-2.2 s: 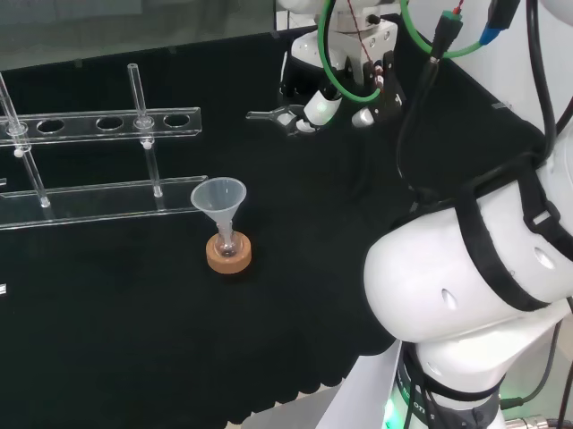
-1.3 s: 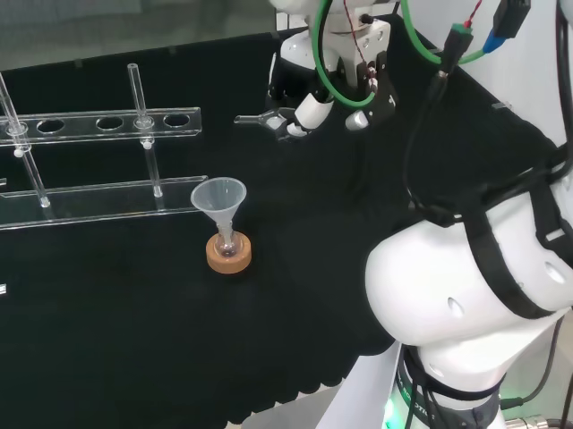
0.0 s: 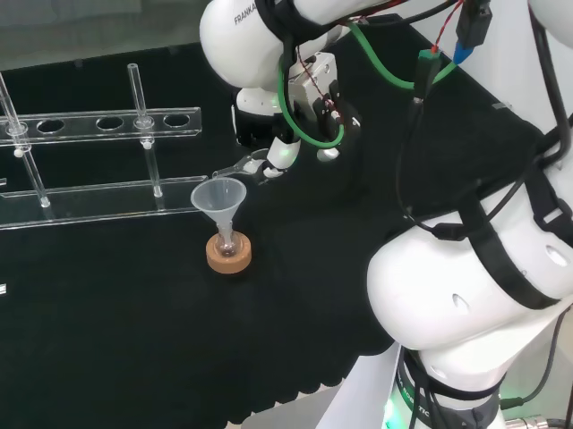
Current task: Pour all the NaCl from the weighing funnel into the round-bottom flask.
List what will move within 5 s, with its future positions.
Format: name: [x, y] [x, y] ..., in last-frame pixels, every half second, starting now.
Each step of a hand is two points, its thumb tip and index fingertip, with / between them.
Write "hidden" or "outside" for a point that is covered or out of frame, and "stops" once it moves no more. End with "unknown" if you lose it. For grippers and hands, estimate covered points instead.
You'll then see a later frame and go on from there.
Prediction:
robot's hand: [252, 166] [253, 168] [255, 167] [258, 162] [255, 162] [248, 162] [246, 158] [244, 164] [244, 165] [243, 160] [244, 157]

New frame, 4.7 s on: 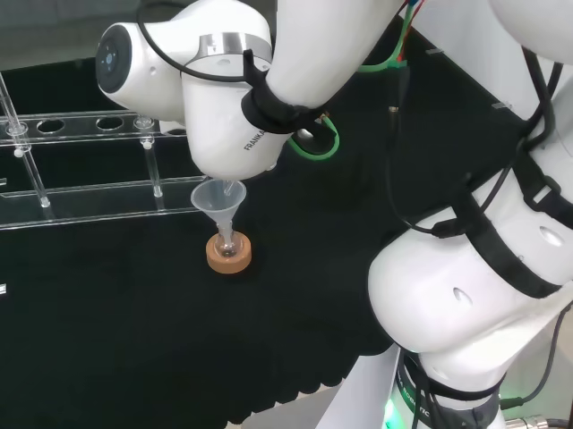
glass weighing funnel: [238, 163] [235, 164] [234, 166] [232, 167] [230, 168] [227, 168] [224, 168] [223, 169] [223, 168] [222, 165] [226, 145]
five-fingered robot hand: [261, 172]/[241, 167] [258, 172]/[237, 169] [257, 173]/[236, 171] [256, 173]/[235, 171] [254, 172]/[233, 172] [252, 170]/[231, 172] [249, 168]/[229, 172] [247, 167]/[228, 173] [247, 167]/[227, 172] [246, 167]/[226, 169] [250, 151]/[230, 148]

